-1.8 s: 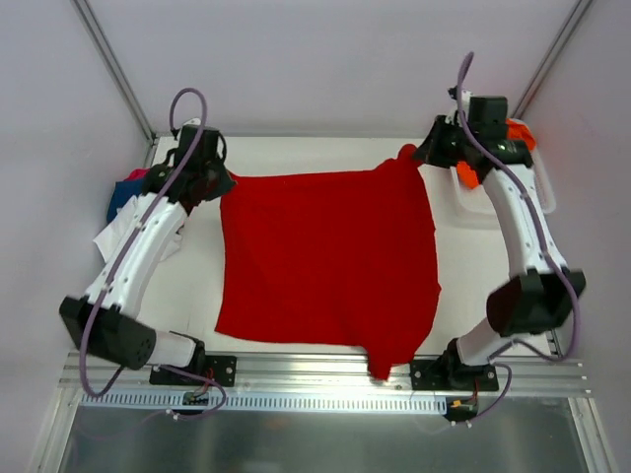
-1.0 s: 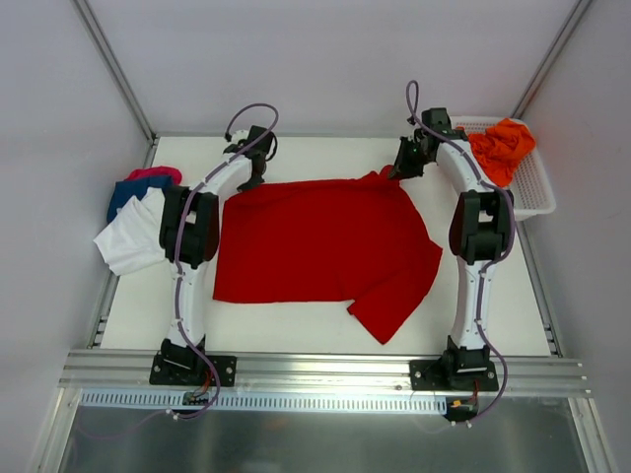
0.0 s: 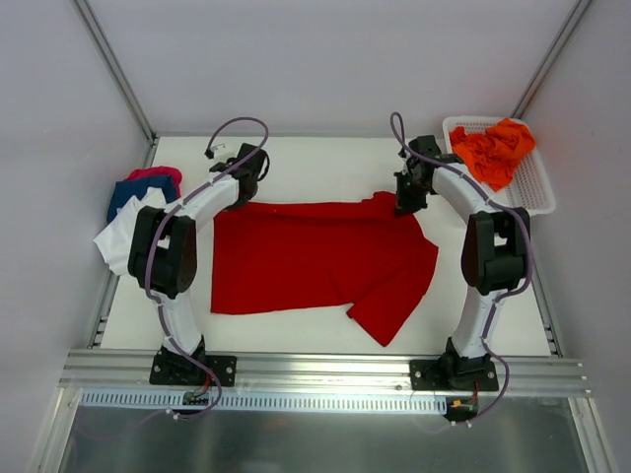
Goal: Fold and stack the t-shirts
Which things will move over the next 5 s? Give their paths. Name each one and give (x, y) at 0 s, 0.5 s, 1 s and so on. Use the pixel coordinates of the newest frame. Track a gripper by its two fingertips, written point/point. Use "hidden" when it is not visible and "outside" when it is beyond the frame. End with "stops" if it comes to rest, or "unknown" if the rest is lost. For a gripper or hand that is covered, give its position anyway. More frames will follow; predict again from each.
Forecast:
red t-shirt: (323, 260) (323, 250) (322, 243) (322, 243) (323, 245) (324, 254) (326, 263) (327, 276) stops
robot's left gripper: (225, 204)/(226, 204) (233, 185)/(233, 185) (212, 166)/(239, 156) (256, 197)/(274, 193) (258, 244)/(259, 244) (264, 266)/(264, 266) (274, 289)/(275, 289) (254, 308)/(254, 308) (261, 269)/(265, 267) (240, 227)/(274, 214) (247, 233)/(280, 223)
robot's right gripper: (397, 216)/(397, 216) (395, 189)/(395, 189) (374, 176)/(397, 180) (380, 187)/(403, 186) (399, 254)/(400, 254) (390, 280)/(390, 280) (392, 305)/(392, 305) (408, 295)/(408, 295) (401, 262)/(402, 262) (371, 182)/(396, 183) (365, 168)/(386, 174)

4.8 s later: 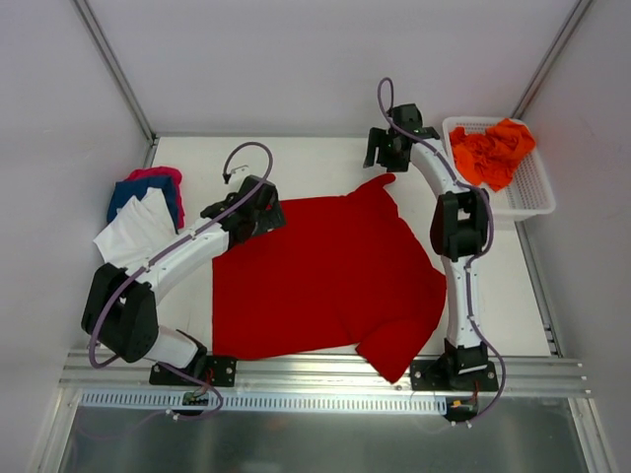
robot's left gripper: (244, 229)/(277, 218) (244, 239)/(277, 229) (242, 244)/(274, 233) (240, 248)/(273, 237) (238, 248)/(270, 236) (234, 249)/(265, 237) (207, 223)/(233, 208) (209, 215)/(236, 202) (211, 215)/(237, 202) (215, 214)/(241, 202) (219, 212)/(236, 204)
robot's right gripper: (366, 167)/(388, 171) (374, 174)/(375, 174) (368, 179)/(382, 182) (368, 185)/(384, 186) (374, 184)/(374, 184) (376, 201)/(376, 201) stops

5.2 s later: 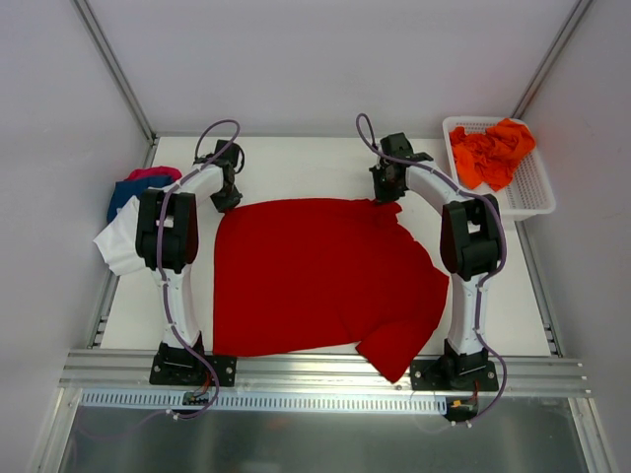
red t-shirt: (328, 280) (329, 281) (330, 285) (331, 290) (331, 294) (331, 299) stops
robot's left gripper: (225, 210)/(229, 208) (224, 214)/(226, 214) (223, 220)/(224, 219) (219, 226)/(220, 226) (223, 235)/(224, 235) (221, 248)/(223, 248) (207, 257)/(232, 250) (207, 247)/(238, 237) (227, 248)/(255, 241) (244, 251)/(244, 251) (245, 258)/(245, 257)
robot's right gripper: (379, 204)/(380, 204) (382, 199)/(382, 199) (386, 201)/(386, 201) (390, 214)/(391, 214) (393, 225)/(393, 225) (396, 240)/(396, 240) (388, 255)/(408, 251) (389, 245)/(413, 240) (377, 252)/(388, 249) (391, 251)/(391, 251) (396, 272)/(397, 272)

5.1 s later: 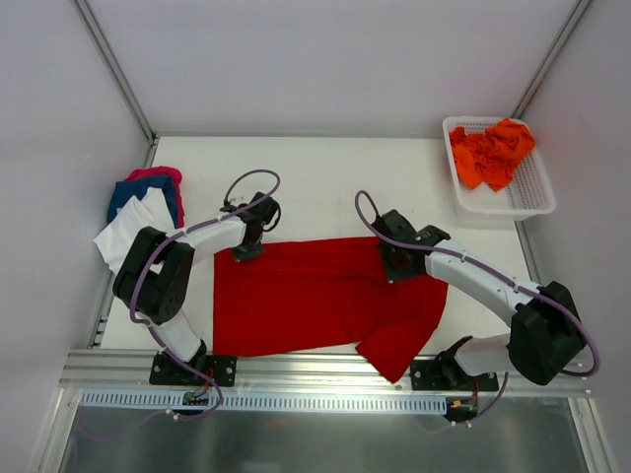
robot's right gripper: (396, 278)/(396, 278) (377, 319)/(410, 307) (375, 278)/(391, 273) (371, 264)/(371, 264) (379, 243)/(379, 243) (406, 243)/(406, 243) (442, 240)/(442, 240) (419, 229)/(422, 229) (391, 240)/(410, 238) (404, 241)/(405, 241) (423, 237)/(423, 237)

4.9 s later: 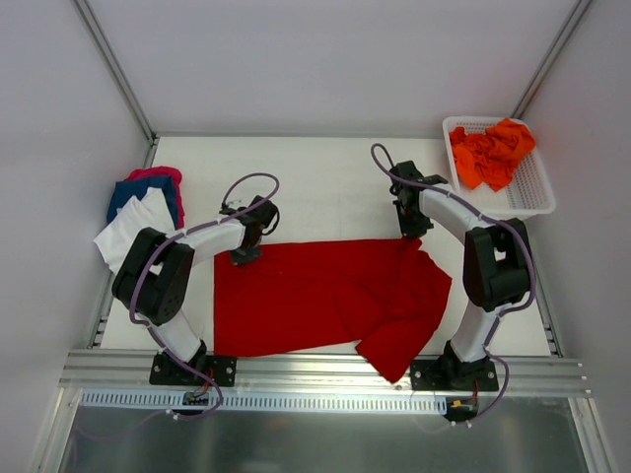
red t-shirt: (333, 300) (334, 297) (335, 295) (336, 295) (336, 295) (336, 295) (336, 295) (335, 281) (334, 271) (332, 261) (331, 256)
robot's left gripper: (240, 261)/(241, 261) (237, 261)/(237, 261) (236, 261)/(237, 261) (233, 262)/(233, 262) (220, 257)/(221, 256) (225, 260)/(225, 260) (230, 262)/(231, 262) (238, 247)/(238, 247) (233, 222)/(234, 222) (229, 198)/(233, 196) (217, 240)/(218, 240)
robot's right gripper: (417, 238)/(417, 238) (444, 231)/(444, 231) (439, 224)/(456, 222) (447, 220)/(471, 218) (455, 203)/(485, 204) (411, 233)/(433, 235) (403, 246)/(403, 246) (393, 236)/(393, 236) (395, 208)/(395, 208) (394, 181)/(408, 182) (378, 216)/(378, 216)

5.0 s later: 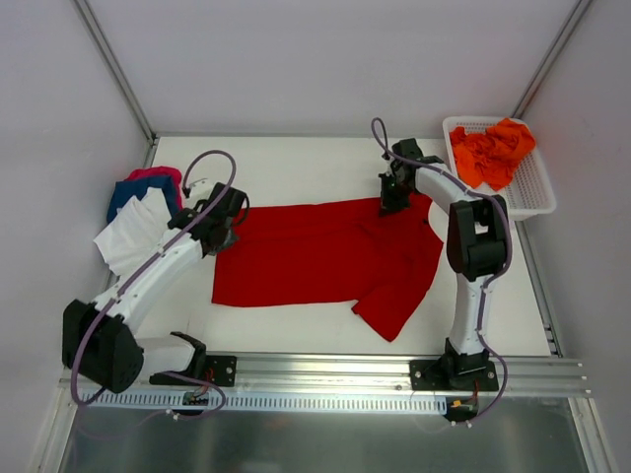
red t-shirt: (331, 256) (331, 256) (331, 256) (331, 256) (331, 256) (331, 256) (331, 256) (332, 259) (333, 264) (335, 269) (335, 270)
robot's left gripper: (220, 242)/(220, 242) (217, 244)/(218, 243) (218, 249)/(218, 248) (218, 251)/(219, 250) (218, 252)/(218, 252) (218, 253)/(219, 253) (218, 253)/(219, 253) (218, 253)/(219, 253) (219, 254)/(219, 253) (219, 255)/(220, 254) (224, 260)/(224, 259)
robot's right gripper: (381, 215)/(381, 215) (375, 233)/(375, 233) (377, 263)/(377, 263) (355, 222)/(370, 220) (347, 230)/(361, 228) (348, 222)/(360, 220) (350, 224)/(360, 222) (357, 226)/(359, 225) (367, 240)/(367, 240) (369, 249)/(370, 248) (360, 261)/(383, 252)

